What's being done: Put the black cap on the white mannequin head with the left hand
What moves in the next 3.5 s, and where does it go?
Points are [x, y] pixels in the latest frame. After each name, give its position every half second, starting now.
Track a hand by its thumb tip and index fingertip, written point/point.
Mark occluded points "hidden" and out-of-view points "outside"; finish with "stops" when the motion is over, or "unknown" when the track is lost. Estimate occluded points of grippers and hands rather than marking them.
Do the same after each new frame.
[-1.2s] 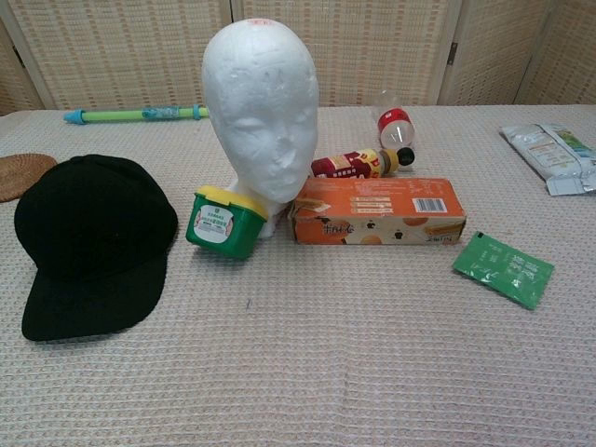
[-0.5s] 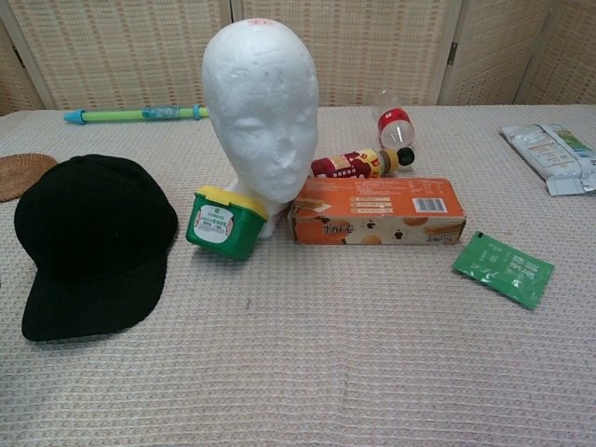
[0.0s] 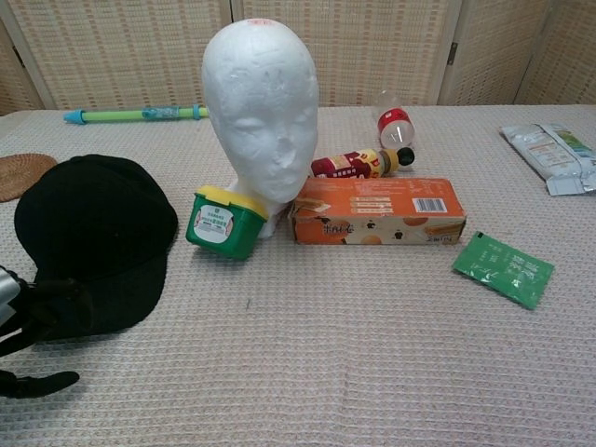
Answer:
black baseball cap: [95, 242] [95, 240] [91, 219] [65, 153] [87, 49] [213, 26] [247, 42] [252, 62]
left five-fingered robot hand: [77, 376]/[87, 318] [92, 345]/[102, 302] [71, 291]/[77, 270] outside outside [183, 35]/[190, 13] [188, 73]/[173, 7] [194, 120]/[151, 0]

